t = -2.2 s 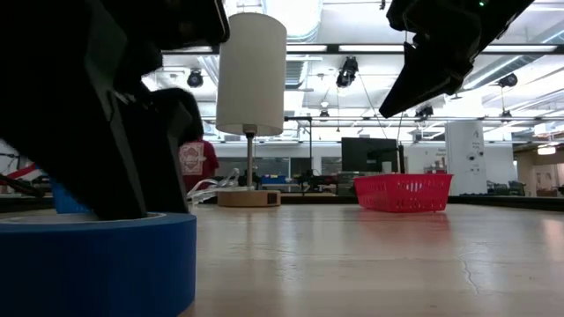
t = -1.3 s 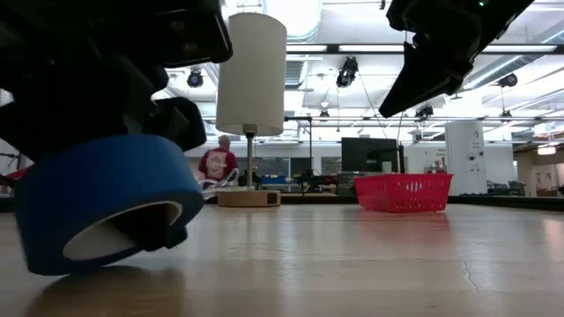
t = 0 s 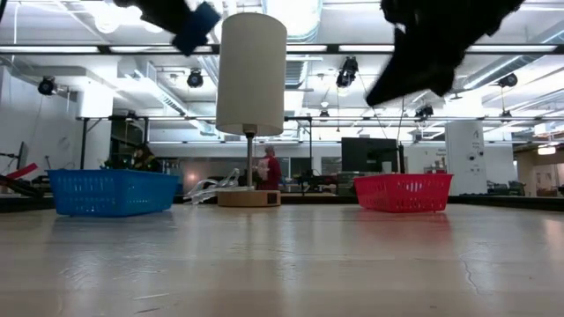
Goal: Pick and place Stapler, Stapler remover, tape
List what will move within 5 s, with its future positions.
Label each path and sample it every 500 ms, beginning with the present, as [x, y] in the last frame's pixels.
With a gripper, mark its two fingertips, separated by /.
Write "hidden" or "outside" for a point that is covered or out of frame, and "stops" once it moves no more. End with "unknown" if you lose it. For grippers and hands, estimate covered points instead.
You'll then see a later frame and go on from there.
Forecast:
blue tape roll: [196, 28] [241, 26] [253, 29] [264, 33] [278, 44] [320, 54] [548, 33] hidden hidden hidden hidden
robot's left gripper: [203, 36]/[205, 36] [240, 22]/[245, 23] [248, 27]/[254, 28] [254, 27]/[260, 28] [259, 31]/[268, 32] [258, 29]/[272, 29] stops
robot's right gripper: [372, 105]/[373, 107] [309, 15]/[311, 22] outside/[289, 29] [267, 6]/[285, 40] [272, 17]/[280, 32] [316, 37]/[320, 46] outside/[546, 22] outside outside outside outside

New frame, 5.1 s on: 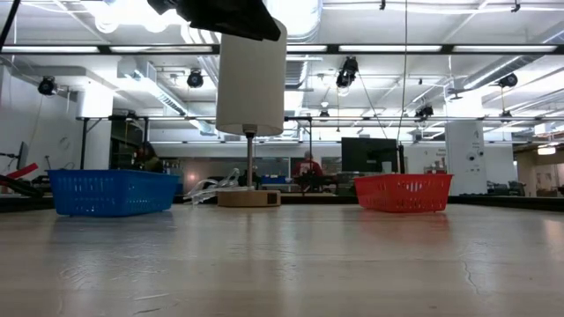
robot's left gripper: [258, 29]/[272, 29] [257, 31]/[271, 31] [257, 31]/[271, 31] [259, 36]/[272, 36] [260, 39]/[272, 39] [201, 77]/[201, 68] outside outside outside outside outside

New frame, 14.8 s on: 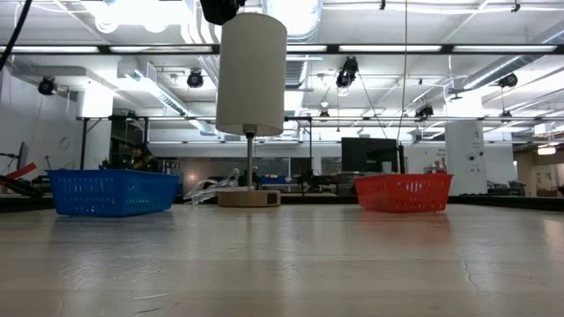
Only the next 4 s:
robot's left gripper: outside outside [263, 22]/[262, 19] [179, 20]/[178, 19] [140, 28]/[139, 26] [128, 24]/[126, 21] [129, 29]/[125, 24] stops
robot's right gripper: outside outside outside [449, 3]/[449, 3] [429, 51]/[429, 51] [449, 79]/[449, 79] [468, 76]/[468, 76] [467, 81]/[467, 81] [467, 81]/[467, 82]

